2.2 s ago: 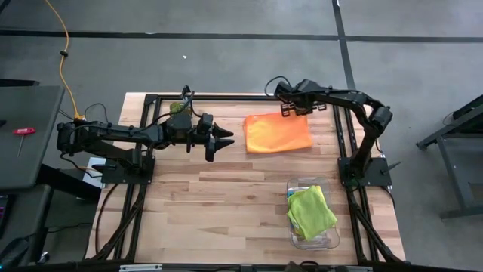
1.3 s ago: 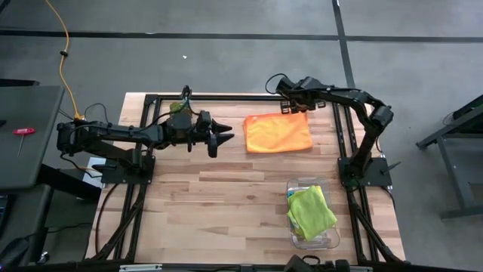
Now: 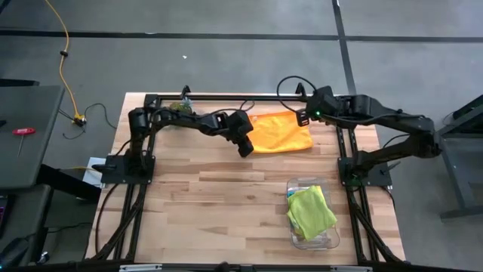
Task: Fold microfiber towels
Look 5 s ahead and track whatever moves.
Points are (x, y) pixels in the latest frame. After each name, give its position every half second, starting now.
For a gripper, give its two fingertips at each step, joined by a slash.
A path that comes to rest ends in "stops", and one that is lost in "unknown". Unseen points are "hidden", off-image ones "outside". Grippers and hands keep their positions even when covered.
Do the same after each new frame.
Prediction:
orange microfiber towel: (278, 132) (268, 140) (258, 148) (244, 156) stops
robot's left gripper: (250, 143)/(250, 143) (242, 152)/(242, 152) (226, 165)/(226, 165) (212, 167)/(212, 167) (217, 160)/(217, 160) (213, 147)/(213, 147) stops
robot's right gripper: (310, 107)/(310, 107) (308, 111)/(308, 111) (311, 130)/(311, 130) (285, 146)/(285, 146) (290, 163)/(290, 163) (279, 154)/(279, 154) (277, 156)/(285, 154) (263, 157)/(273, 157) (261, 157)/(271, 156) (264, 157)/(269, 157) (265, 156)/(266, 156)

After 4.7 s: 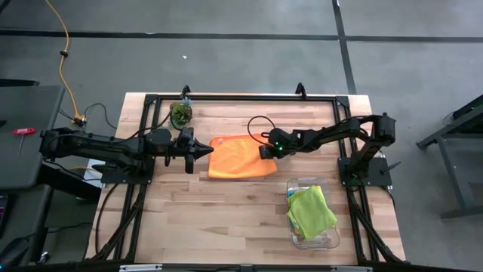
orange microfiber towel: (243, 156) (243, 156) (263, 158) (280, 157) (279, 157) (274, 157) (270, 157) stops
robot's left gripper: (214, 150)/(214, 150) (214, 150)/(214, 150) (214, 150)/(214, 150) (213, 144)/(213, 144) (213, 143)/(213, 143) (212, 140)/(212, 140) (212, 140)/(212, 140) (212, 140)/(212, 140) (212, 140)/(212, 140) (213, 138)/(213, 138) (207, 129)/(207, 129)
robot's right gripper: (264, 156)/(268, 156) (266, 156)/(266, 156) (286, 155)/(286, 155) (306, 152)/(306, 152) (293, 149)/(293, 149) (282, 152)/(282, 152) (268, 156)/(268, 156) (268, 157)/(269, 157) (258, 152)/(263, 154) (270, 148)/(277, 148) (275, 141)/(282, 139)

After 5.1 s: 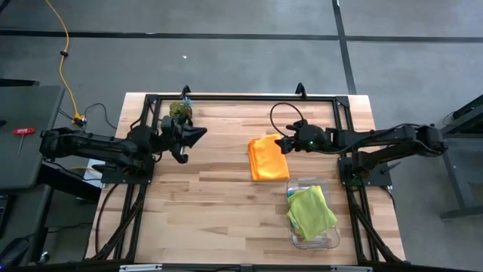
orange microfiber towel: (269, 158) (269, 158) (269, 158) (269, 158) (269, 158) (268, 158) (267, 156) (286, 153) (300, 165) (309, 200) (300, 201)
robot's right gripper: (275, 141)/(282, 139) (280, 152)/(288, 152) (279, 160)/(288, 156) (281, 158)/(290, 154) (276, 162)/(285, 160) (274, 163)/(282, 162) (275, 159)/(275, 159) (285, 150)/(285, 150) (302, 158)/(302, 158) (315, 199)/(315, 199) (307, 199)/(307, 199)

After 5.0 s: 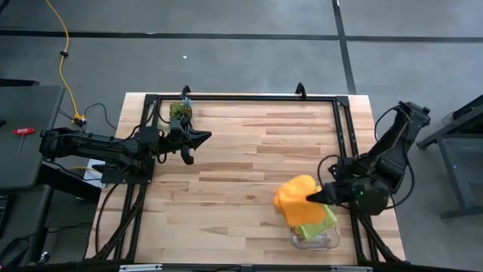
orange microfiber towel: (300, 201) (307, 214) (310, 216) stops
robot's left gripper: (212, 134)/(212, 134) (212, 134)/(212, 134) (213, 135)/(213, 135) (213, 136)/(213, 136) (213, 136)/(213, 136) (213, 137)/(213, 137) (213, 137)/(213, 137) (213, 137)/(213, 137) (213, 136)/(213, 136) (213, 138)/(213, 138) (200, 129)/(200, 129)
robot's right gripper: (307, 199)/(307, 199) (308, 213)/(308, 213) (318, 208)/(318, 208) (318, 211)/(319, 211) (332, 193)/(342, 190) (316, 212)/(316, 211) (305, 217)/(305, 216) (310, 213)/(310, 213) (302, 161)/(302, 161) (274, 142)/(274, 142) (268, 129)/(268, 129)

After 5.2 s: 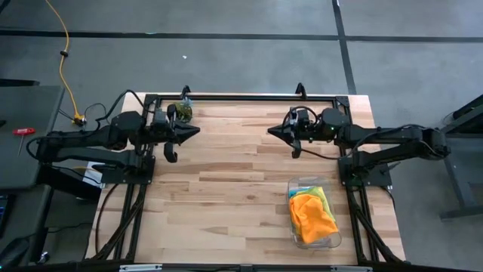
robot's left gripper: (200, 129)/(200, 129) (195, 142)/(195, 142) (187, 147)/(187, 147) (191, 152)/(191, 152) stops
robot's right gripper: (268, 130)/(268, 130) (267, 134)/(267, 134) (267, 134)/(267, 134) (268, 138)/(268, 138) (296, 147)/(296, 147) (305, 158)/(305, 158) (302, 154)/(302, 154) stops

